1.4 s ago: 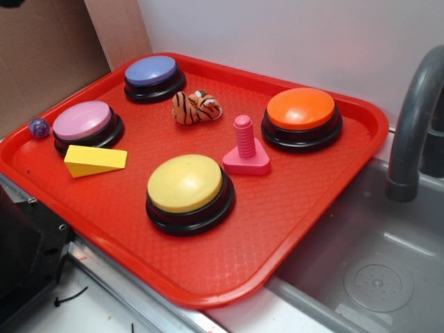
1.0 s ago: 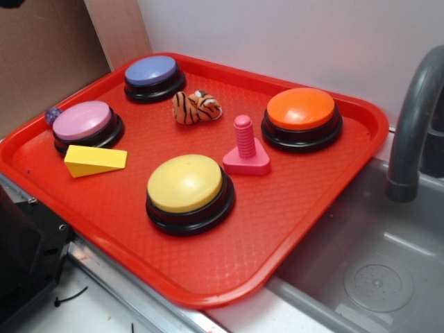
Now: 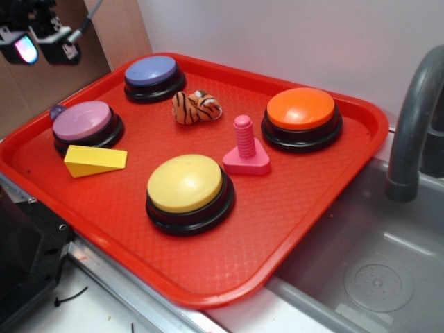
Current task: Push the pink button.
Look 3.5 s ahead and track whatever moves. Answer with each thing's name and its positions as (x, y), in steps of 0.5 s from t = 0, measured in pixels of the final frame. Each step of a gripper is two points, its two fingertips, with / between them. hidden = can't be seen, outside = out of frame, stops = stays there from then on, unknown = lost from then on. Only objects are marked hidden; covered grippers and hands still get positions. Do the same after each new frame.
robot's right gripper: (34, 62)/(70, 62) (65, 98)/(99, 102) (69, 108)/(104, 116) (70, 105)/(107, 116) (61, 83)/(97, 91) (56, 74)/(93, 82) (56, 63)/(93, 71) (56, 59)/(93, 68)

